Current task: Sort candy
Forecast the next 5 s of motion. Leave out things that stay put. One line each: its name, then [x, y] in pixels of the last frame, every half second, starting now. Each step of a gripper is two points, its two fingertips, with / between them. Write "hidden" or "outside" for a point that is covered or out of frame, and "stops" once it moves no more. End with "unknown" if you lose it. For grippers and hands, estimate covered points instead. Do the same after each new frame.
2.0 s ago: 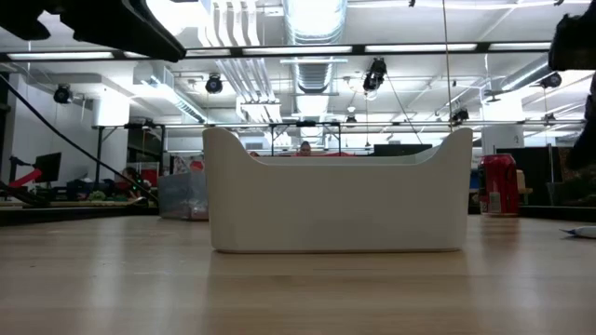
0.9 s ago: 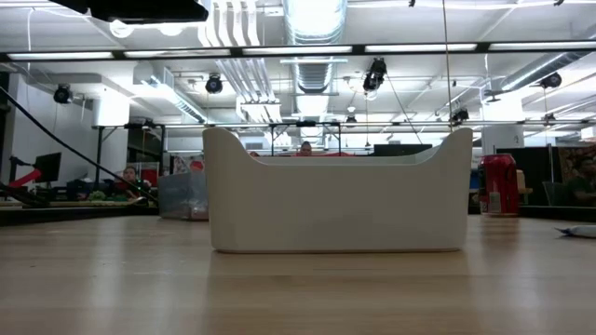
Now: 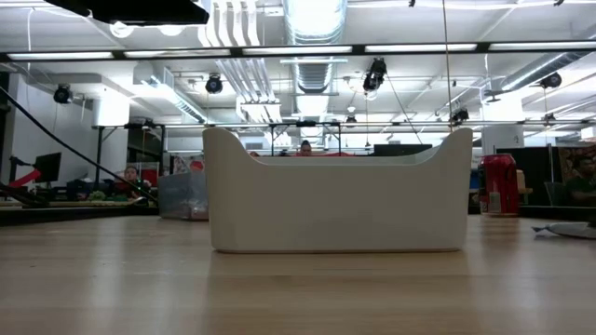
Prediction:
silver wrapped candy bar: [572, 230] [572, 231] [572, 231] [571, 231] [535, 181] [490, 119] [454, 69] hidden hidden hidden hidden
robot's left gripper: [205, 17]/[203, 16] [205, 18]/[203, 17] [207, 22]/[205, 21] [208, 20]/[206, 19] [208, 19]/[207, 18] [209, 17]/[208, 15] [210, 11]/[209, 8] outside outside outside outside
robot's right gripper: outside [591, 193]/[591, 193] outside/[589, 186] outside [589, 225]/[589, 225] [534, 135]/[534, 135] [425, 60]/[425, 60] [376, 112]/[376, 112] [371, 97]/[375, 106] [351, 32]/[355, 45] [348, 23]/[352, 35]

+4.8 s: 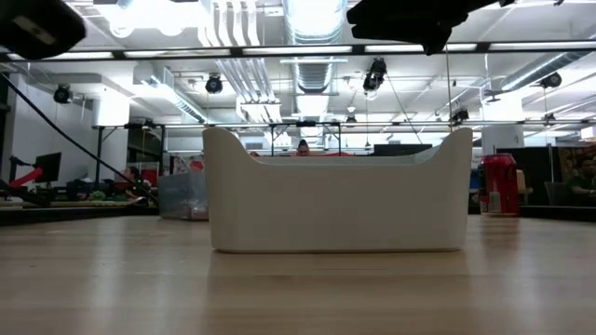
gray wrapped candy bar: hidden hidden hidden hidden hidden [138, 14] [222, 7] [276, 74] [304, 113] [308, 109] hidden
robot's left gripper: outside outside outside outside outside [110, 32]/[109, 32] outside [281, 74]/[281, 74] [290, 119]/[290, 119] [295, 114]/[295, 114] [284, 100]/[282, 99]
robot's right gripper: [348, 23]/[352, 35] [348, 23]/[352, 35] [348, 23]/[351, 35] [348, 23]/[351, 35] [348, 23]/[351, 35] [345, 27]/[350, 38] [342, 34]/[347, 44] [357, 8]/[362, 26] [395, 7]/[399, 31] [428, 8]/[433, 32] [510, 3]/[502, 35]

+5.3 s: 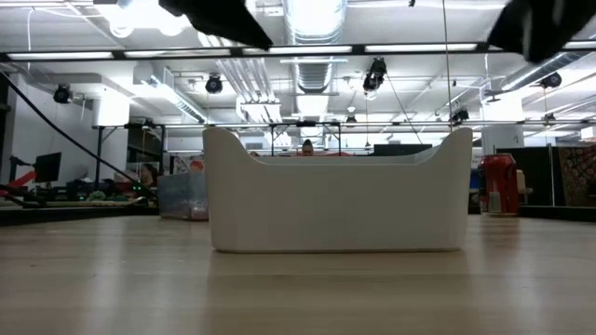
small orange wrapped candy: hidden hidden hidden hidden hidden hidden [323, 20] [320, 22] [317, 24] [302, 36] hidden
robot's left gripper: [266, 48]/[259, 41] outside outside outside outside outside outside [293, 22]/[302, 5] [302, 16]/[303, 14] [296, 11]/[296, 11] [226, 107]/[226, 107]
robot's right gripper: [565, 26]/[538, 57] outside outside outside outside [418, 24]/[418, 24] [335, 30]/[335, 30] [327, 29]/[327, 29] [327, 34]/[327, 34] [316, 30]/[327, 31] [317, 15]/[329, 19]

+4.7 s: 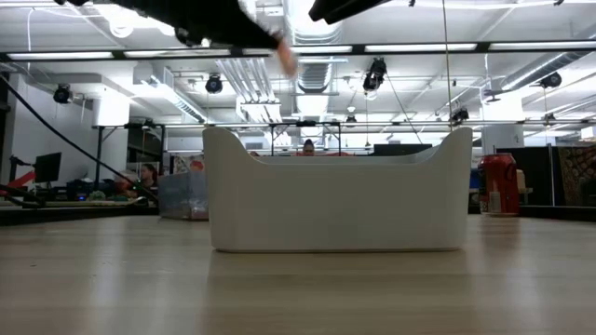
gray wrapped candy bar: hidden hidden hidden hidden hidden hidden hidden hidden hidden [551, 44] [414, 50]
robot's left gripper: [276, 40]/[276, 40] [212, 133]/[212, 133] [206, 171]/[206, 171] [204, 170]/[206, 171] [211, 151]/[212, 150] [203, 97]/[204, 95] [201, 71]/[202, 68] [204, 82]/[205, 81] [207, 94]/[209, 93] [215, 85]/[217, 83] [220, 77]/[221, 74]
robot's right gripper: [315, 22]/[327, 24] [317, 15]/[329, 19] [316, 19]/[328, 22] [313, 26]/[325, 31] [371, 46]/[376, 65] [588, 80]/[585, 91] outside outside outside outside [399, 30]/[400, 35]

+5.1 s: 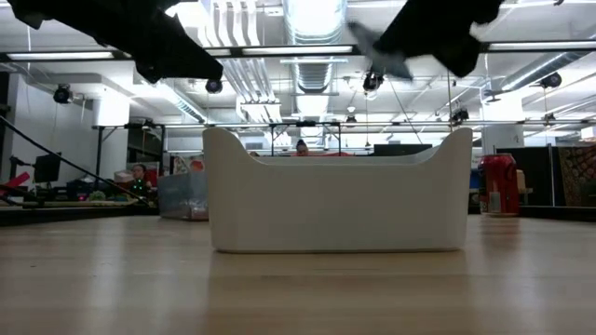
robot's left gripper: [219, 74]/[220, 71] [206, 47]/[204, 41] [159, 39]/[152, 34] [151, 50]/[149, 46] [147, 76]/[143, 73] [147, 74]/[143, 71] [151, 97]/[151, 94] stops
robot's right gripper: [381, 50]/[382, 56] [372, 75]/[374, 93] [341, 47]/[340, 56] [342, 64]/[341, 70] [397, 76]/[393, 82] [447, 82]/[443, 85] [459, 82]/[456, 84] [459, 88]/[456, 91] [465, 96]/[463, 99] stops

